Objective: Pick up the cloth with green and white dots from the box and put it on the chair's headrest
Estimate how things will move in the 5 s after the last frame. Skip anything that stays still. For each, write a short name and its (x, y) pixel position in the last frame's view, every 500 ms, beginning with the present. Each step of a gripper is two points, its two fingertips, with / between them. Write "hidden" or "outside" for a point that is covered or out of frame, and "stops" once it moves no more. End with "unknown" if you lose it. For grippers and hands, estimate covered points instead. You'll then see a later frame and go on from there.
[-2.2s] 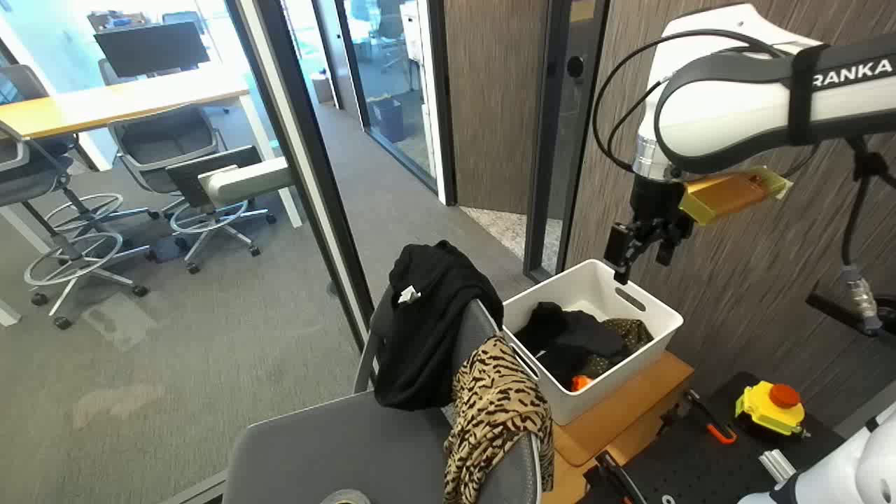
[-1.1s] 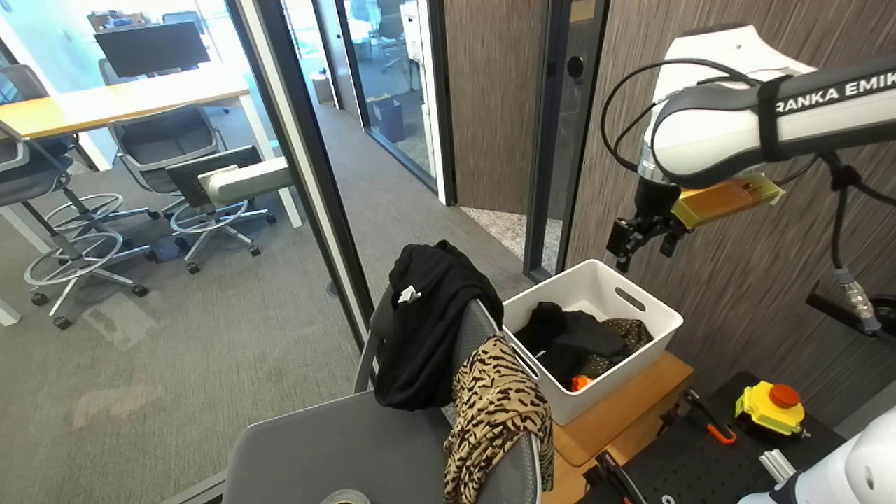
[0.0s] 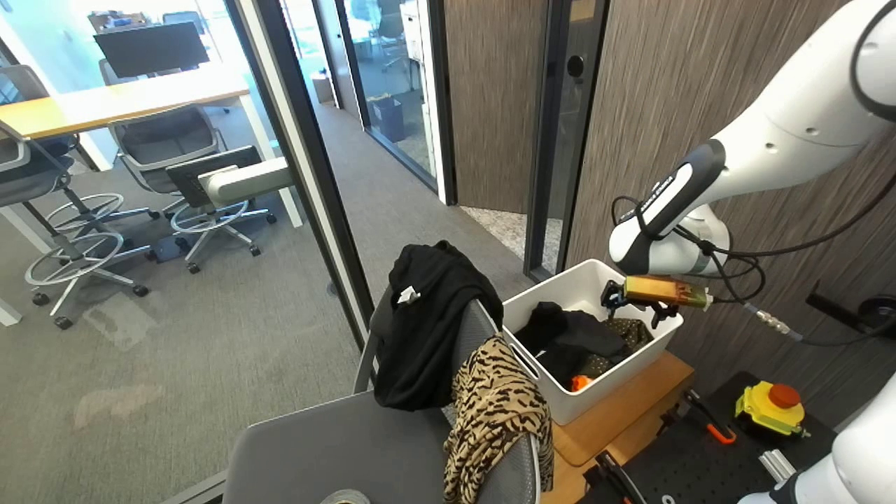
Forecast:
green cloth with white dots: (616, 346) (616, 346) (616, 346) (616, 346) (616, 346) (615, 346) (612, 344) (608, 341) (597, 327) (575, 297) (549, 258)
dark grey cloth: (578, 335) (578, 335) (578, 335) (578, 335) (578, 335) (578, 335) (577, 332) (576, 329) (571, 318) (555, 296) (535, 261)
gripper: (651, 326)/(611, 320) (643, 333)/(607, 326) (636, 337)/(602, 327) (628, 331)/(596, 321) (621, 329)/(596, 321) (611, 329)/(604, 327) (608, 328)/(606, 327) (603, 321)/(601, 320) (582, 284)/(580, 283) (558, 253)/(556, 253) (538, 215)/(535, 214)

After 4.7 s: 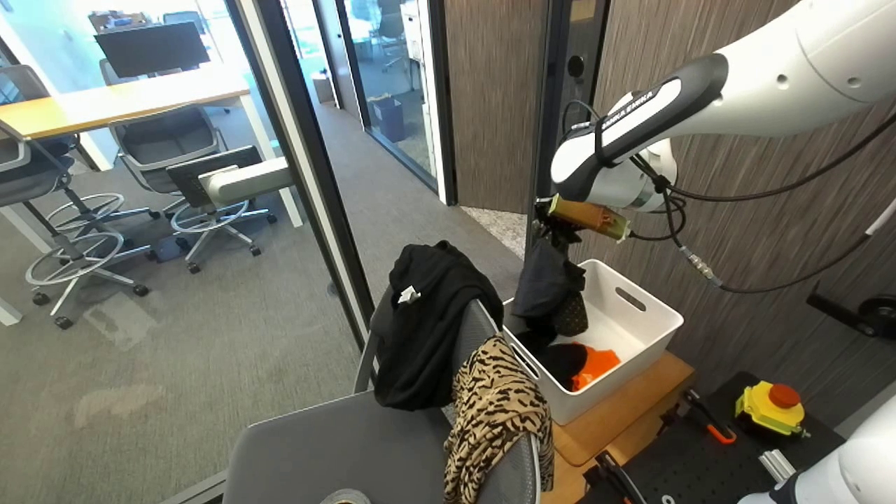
green cloth with white dots: (563, 281) (538, 238) (489, 202) (456, 193) (447, 218) (445, 256) (443, 293) (441, 312) (444, 316) stops
dark grey cloth: (546, 284) (525, 240) (482, 201) (458, 202) (455, 236) (457, 280) (459, 323) (462, 334) stops
black garment with white tag: (430, 322) (430, 322) (430, 322) (430, 322) (434, 325) (440, 330) (446, 334) stops
animal-print cloth: (496, 416) (496, 416) (496, 416) (496, 416) (496, 423) (496, 435) (497, 446) stops
gripper: (545, 237)/(543, 236) (528, 189)/(526, 189) (477, 135)/(474, 135) (435, 133)/(432, 134) (394, 207)/(391, 210) (385, 293)/(383, 296) (394, 332)/(393, 335) (399, 326)/(394, 340) (409, 305)/(392, 346) (425, 286)/(406, 331) (489, 253)/(472, 293)

